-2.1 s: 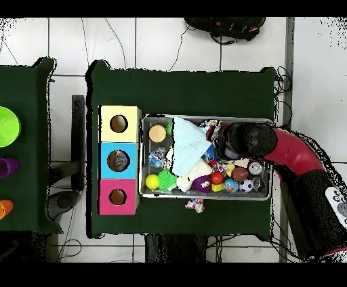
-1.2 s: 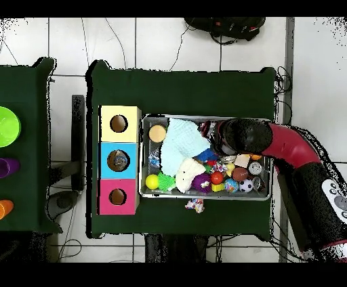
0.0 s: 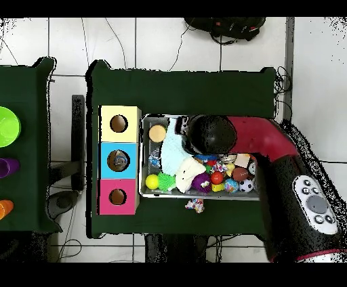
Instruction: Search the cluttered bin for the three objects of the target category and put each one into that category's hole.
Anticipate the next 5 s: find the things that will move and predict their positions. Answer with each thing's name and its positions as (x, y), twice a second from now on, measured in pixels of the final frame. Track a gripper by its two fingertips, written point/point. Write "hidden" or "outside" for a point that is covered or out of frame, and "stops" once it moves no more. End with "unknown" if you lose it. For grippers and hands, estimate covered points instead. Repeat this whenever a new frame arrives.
multicolored rope ball: hidden hidden (204, 128) (204, 128) (204, 128) (204, 128) (204, 128) (204, 128) (204, 128) (202, 128) (197, 126)
gripper: (189, 123)/(201, 125) (146, 113)/(158, 114) (137, 115)/(149, 115) (153, 121)/(164, 123) (163, 128)/(174, 130) (154, 140)/(164, 141) (148, 144)/(158, 144) (148, 141)/(159, 141) (157, 146)/(168, 147) (164, 156)/(174, 158) (159, 158)/(169, 160)

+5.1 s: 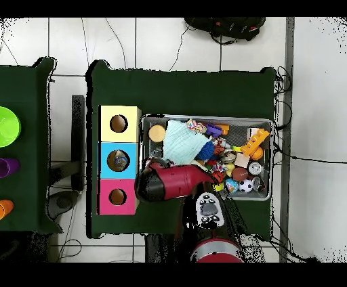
light blue cloth: (183, 143) (183, 143) (183, 143) (183, 143) (183, 143) (183, 143) (183, 143) (183, 143) (183, 144) (184, 149) (185, 152)
gripper: (159, 158)/(169, 160) (160, 158)/(170, 159) (156, 149)/(167, 150) (153, 138)/(164, 139) (153, 137)/(164, 138) (151, 146)/(162, 146) (151, 147)/(161, 147) (151, 145)/(161, 146) (151, 146)/(161, 146) (157, 150)/(167, 152) (166, 159)/(176, 161)

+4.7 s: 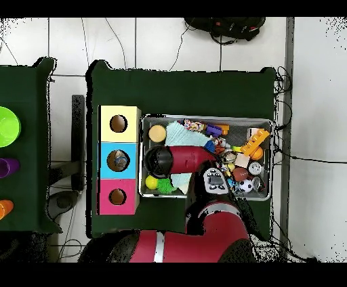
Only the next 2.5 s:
gripper: (164, 157)/(173, 159) (166, 159)/(175, 162) (166, 159)/(175, 161) (163, 158)/(173, 161) (156, 158)/(166, 160) (154, 159)/(164, 162)

